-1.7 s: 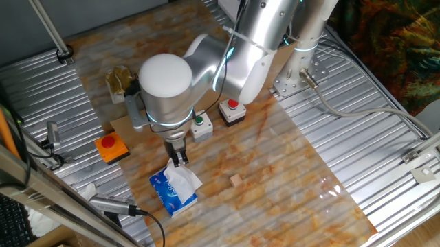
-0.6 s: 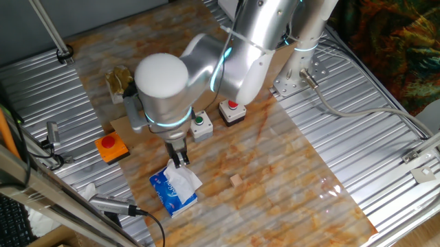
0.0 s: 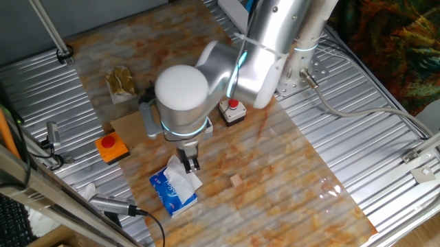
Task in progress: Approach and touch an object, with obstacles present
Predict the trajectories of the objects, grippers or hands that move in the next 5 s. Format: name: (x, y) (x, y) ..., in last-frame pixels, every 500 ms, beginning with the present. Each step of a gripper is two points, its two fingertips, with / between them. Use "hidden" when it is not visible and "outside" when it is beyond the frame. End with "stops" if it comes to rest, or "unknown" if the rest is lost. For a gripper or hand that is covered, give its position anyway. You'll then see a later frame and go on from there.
gripper: (187, 163)/(187, 163) (190, 161)/(190, 161) (193, 152)/(193, 152) (195, 145)/(195, 145) stops

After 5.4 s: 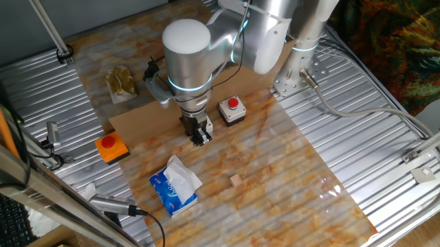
gripper: (196, 145)/(196, 145) (196, 145)/(196, 145) (198, 147)/(198, 147) (202, 149)/(202, 149) (207, 153)/(207, 153) (213, 159)/(213, 159) (219, 164)/(219, 164) (224, 167)/(224, 167) stops

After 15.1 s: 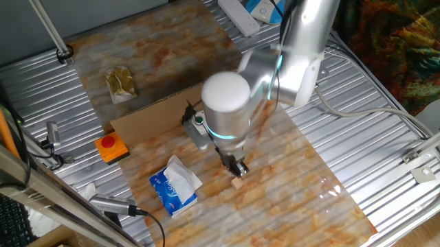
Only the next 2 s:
gripper: (232, 171)/(232, 171) (238, 163)/(238, 163) (239, 151)/(239, 151) (238, 142)/(238, 142) (238, 138)/(238, 138)

